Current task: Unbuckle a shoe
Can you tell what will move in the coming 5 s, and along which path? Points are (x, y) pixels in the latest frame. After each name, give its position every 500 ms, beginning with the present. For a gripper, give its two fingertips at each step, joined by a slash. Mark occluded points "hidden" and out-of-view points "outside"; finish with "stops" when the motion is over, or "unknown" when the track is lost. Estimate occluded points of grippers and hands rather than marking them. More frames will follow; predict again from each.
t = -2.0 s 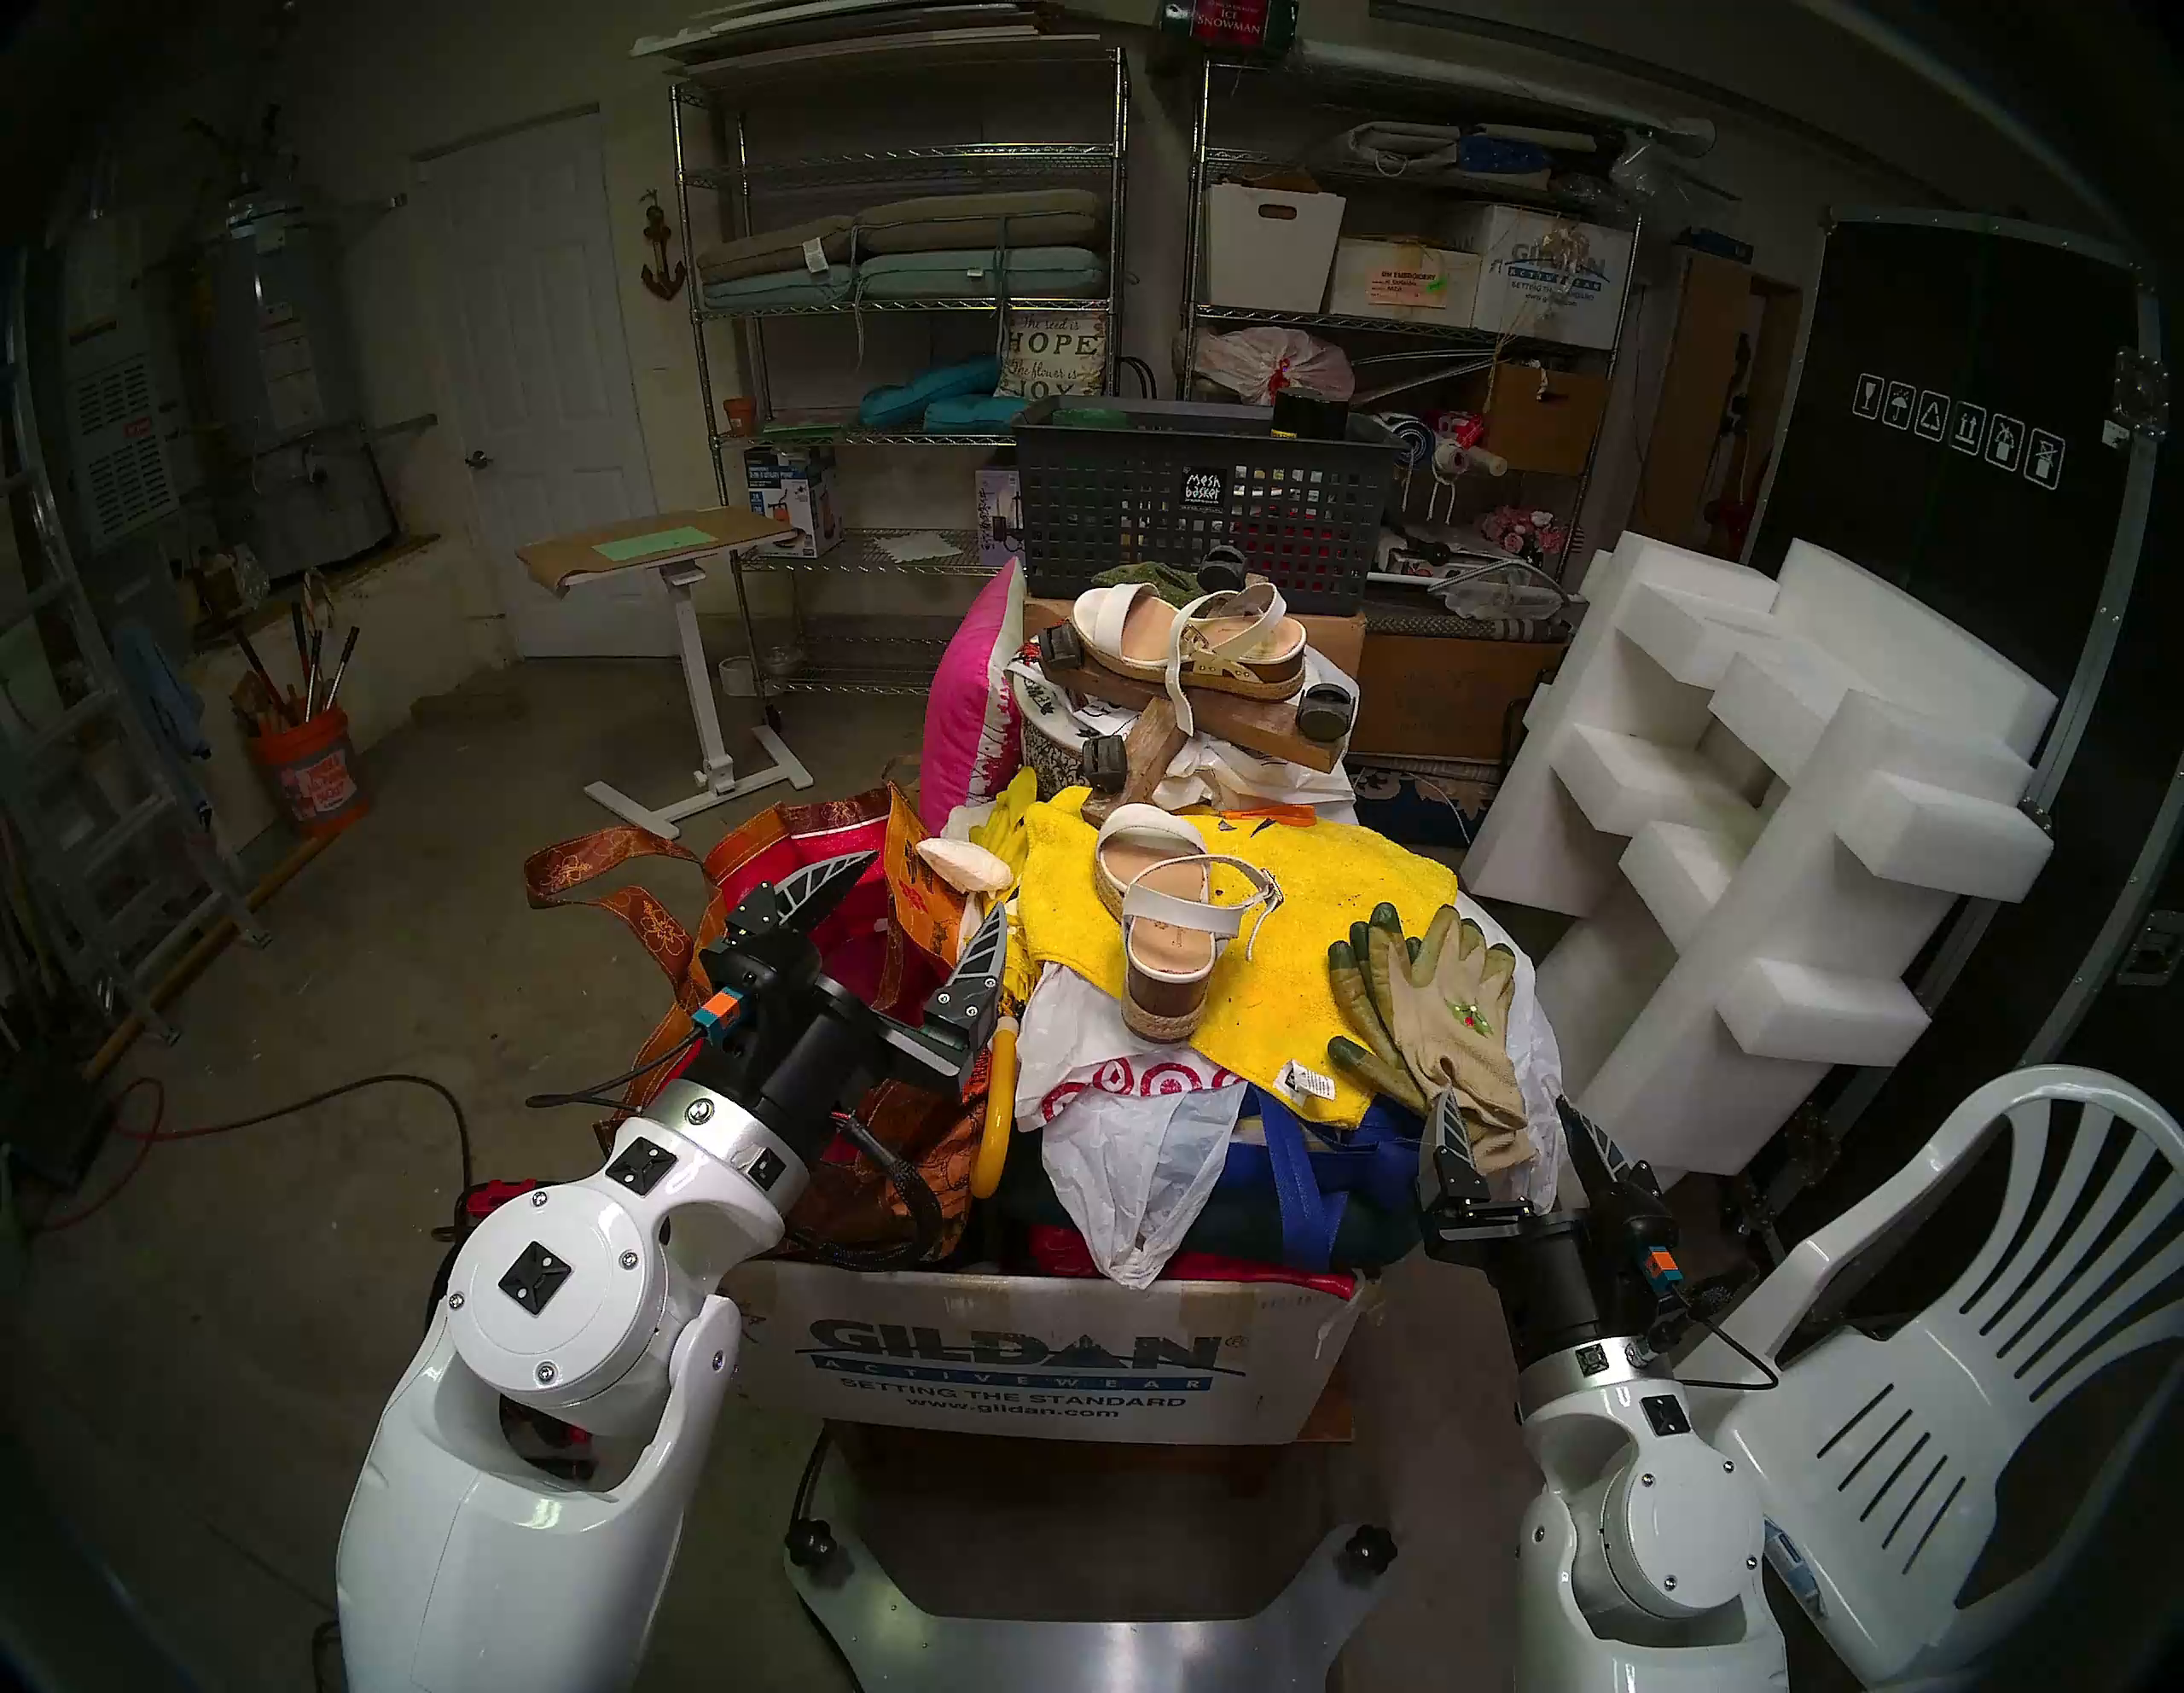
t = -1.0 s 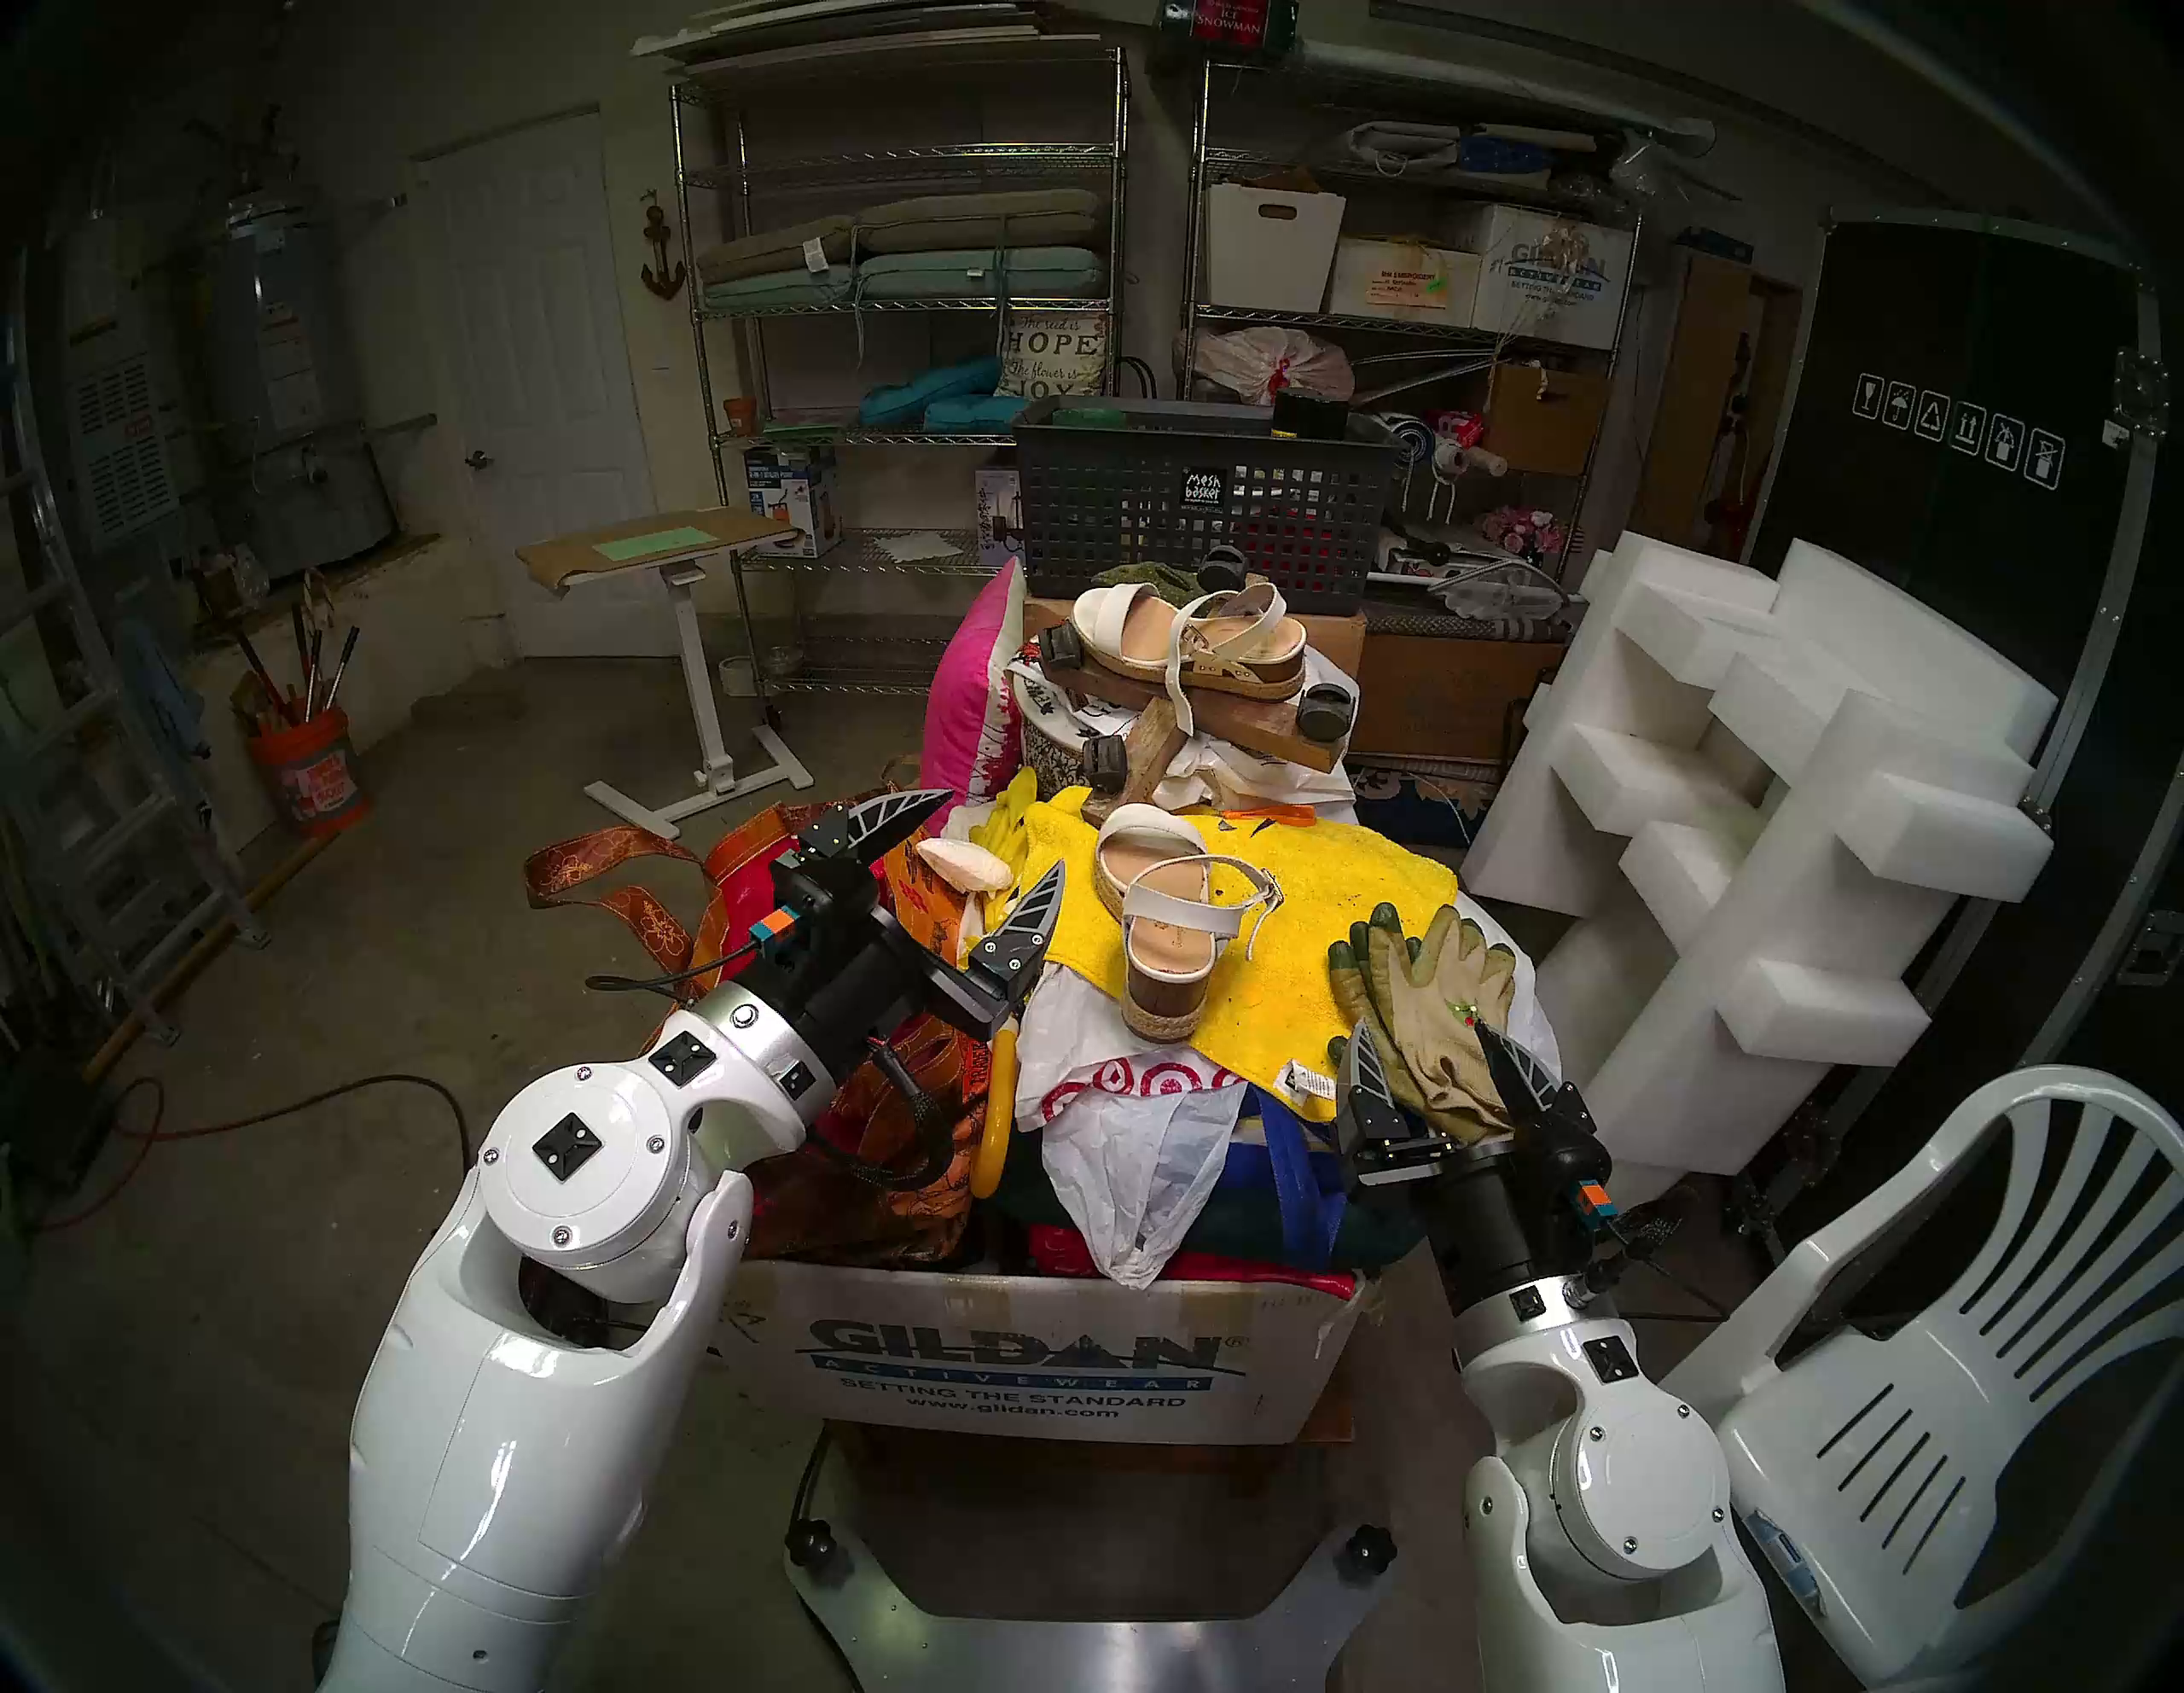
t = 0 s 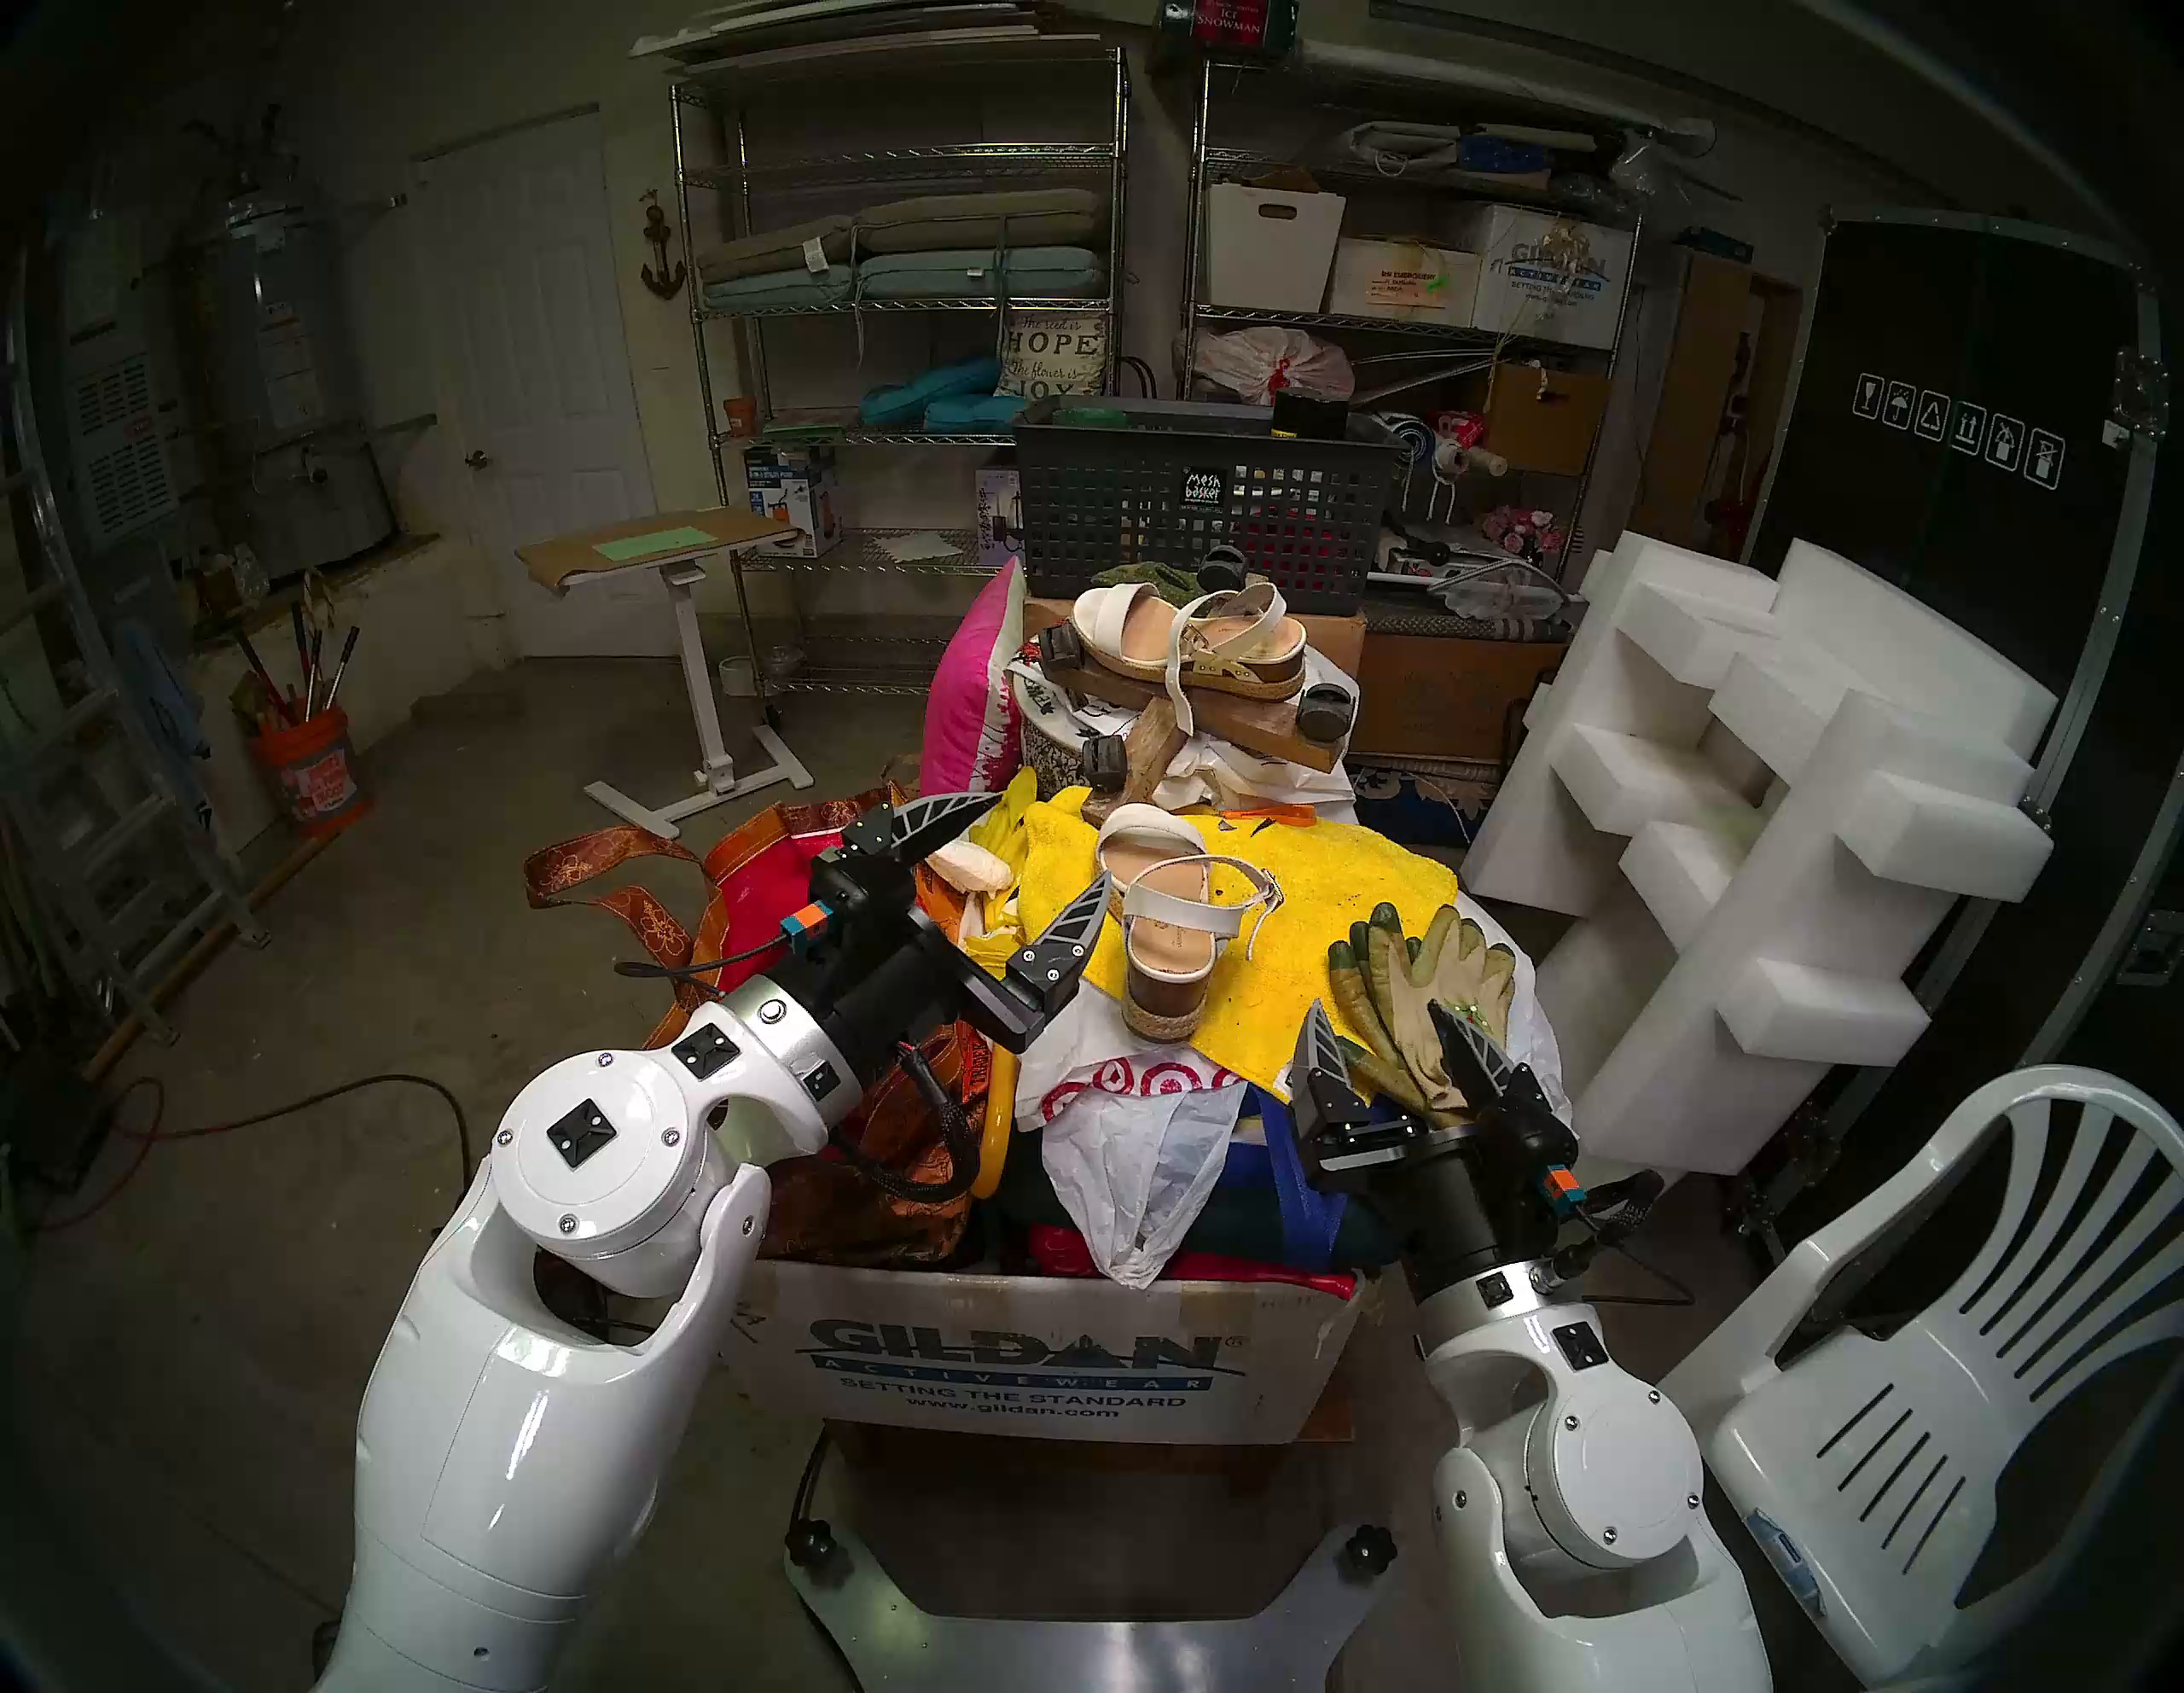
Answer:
robot's left gripper: (1005, 798)/(1112, 872) (1020, 820)/(1113, 898) (1058, 816)/(1144, 902) (1069, 811)/(1150, 901) (1074, 797)/(1154, 887) (1091, 824)/(1161, 921) (1081, 826)/(1146, 921) (1111, 820)/(1175, 916) (1132, 817)/(1196, 913) (1168, 848)/(1198, 892) (1182, 862)/(1205, 897)
robot's right gripper: (1423, 1001)/(1309, 1002) (1361, 984)/(1251, 989) (1323, 960)/(1215, 965) (1295, 969)/(1218, 971) (1265, 957)/(1207, 958) (1254, 951)/(1203, 952) (1265, 940)/(1209, 941) (1272, 950)/(1217, 950) (1273, 954)/(1228, 953) (1275, 945)/(1221, 944) (1262, 940)/(1227, 940)

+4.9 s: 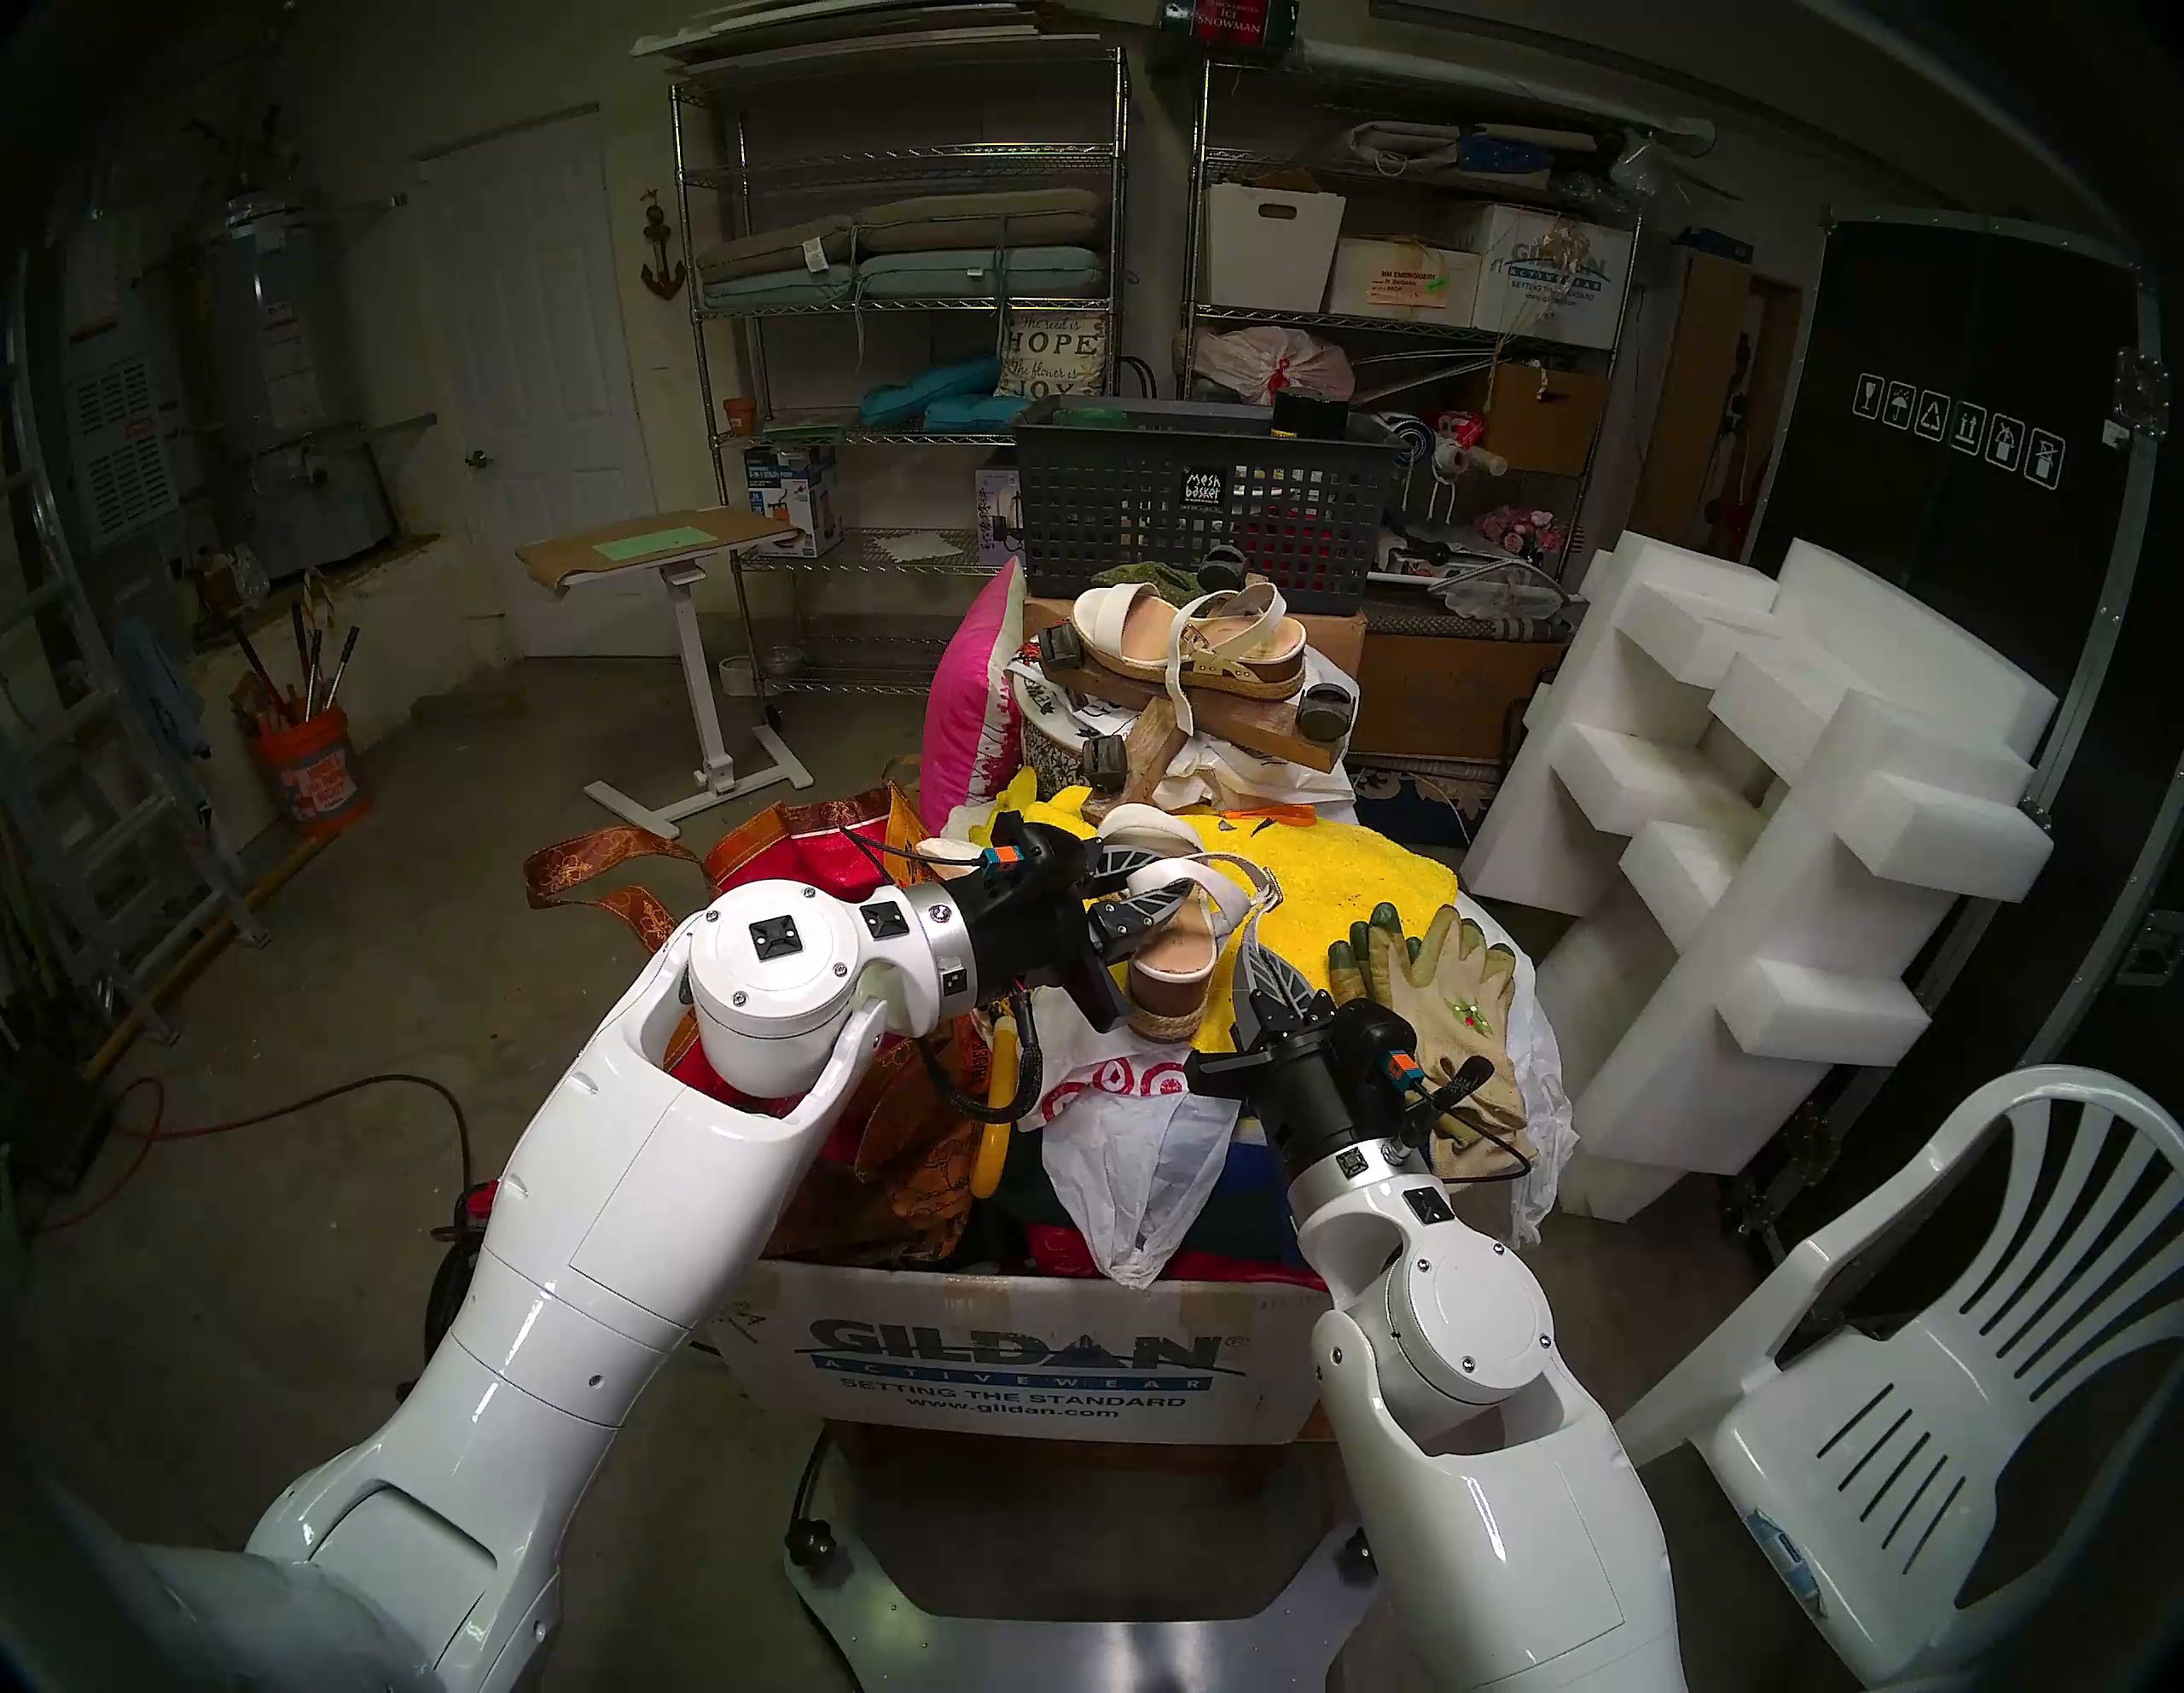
robot's left gripper: (1181, 857)/(1204, 893) (1182, 899)/(1188, 909) (1180, 902)/(1185, 910) (1176, 891)/(1183, 902) (1124, 844)/(1183, 943) (1115, 776)/(1177, 869) (1148, 778)/(1205, 861) (1196, 807)/(1227, 858) (1233, 829)/(1235, 833) (1235, 848)/(1237, 851) (1226, 853)/(1227, 856)
robot's right gripper: (1264, 941)/(1223, 941) (1247, 927)/(1243, 927) (1220, 901)/(1217, 902) (1227, 894)/(1223, 894) (1239, 895)/(1235, 896) (1233, 907)/(1229, 907) (1230, 922)/(1226, 922) (1232, 919)/(1229, 919) (1237, 909)/(1233, 909) (1239, 896)/(1235, 896) (1264, 893)/(1260, 893)

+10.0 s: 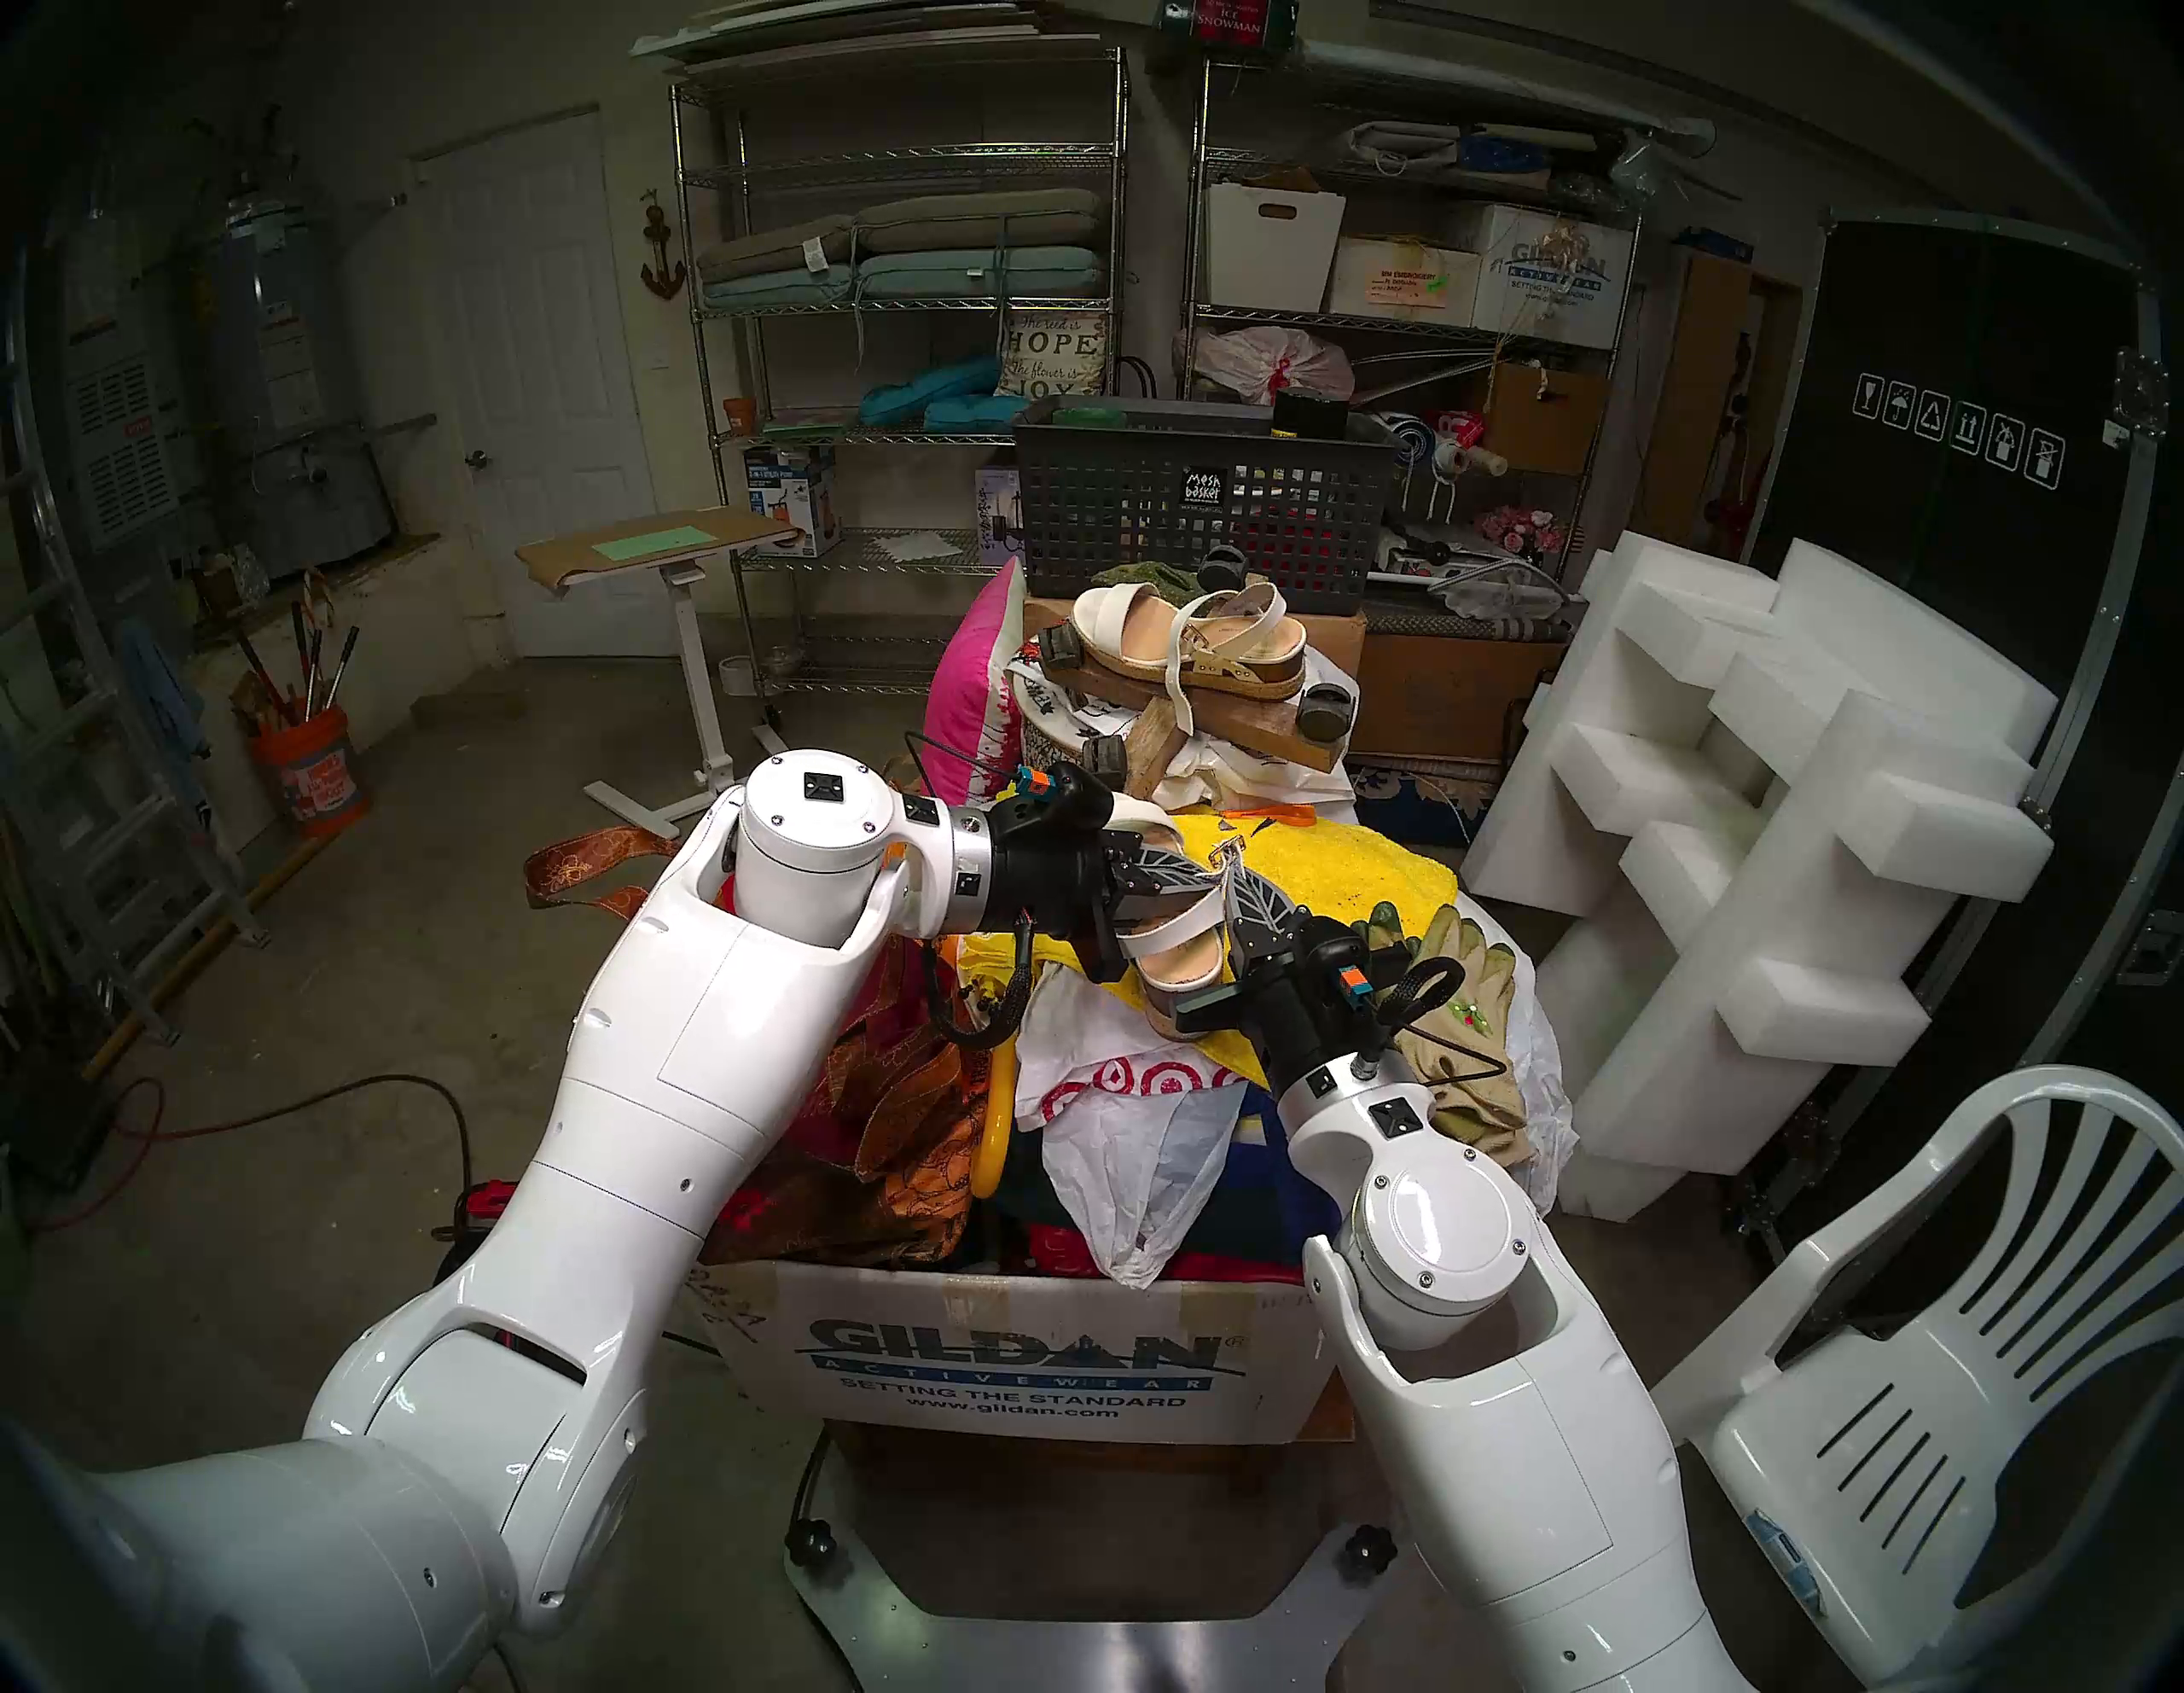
robot's left gripper: (1215, 881)/(1216, 884) (1207, 859)/(1219, 883) (1188, 821)/(1209, 866) (1168, 784)/(1192, 838) (1193, 808)/(1209, 845) (1192, 819)/(1205, 858) (1185, 826)/(1199, 864) (1193, 836)/(1205, 874) (1200, 836)/(1214, 879) (1198, 806)/(1218, 862) (1199, 793)/(1221, 853)

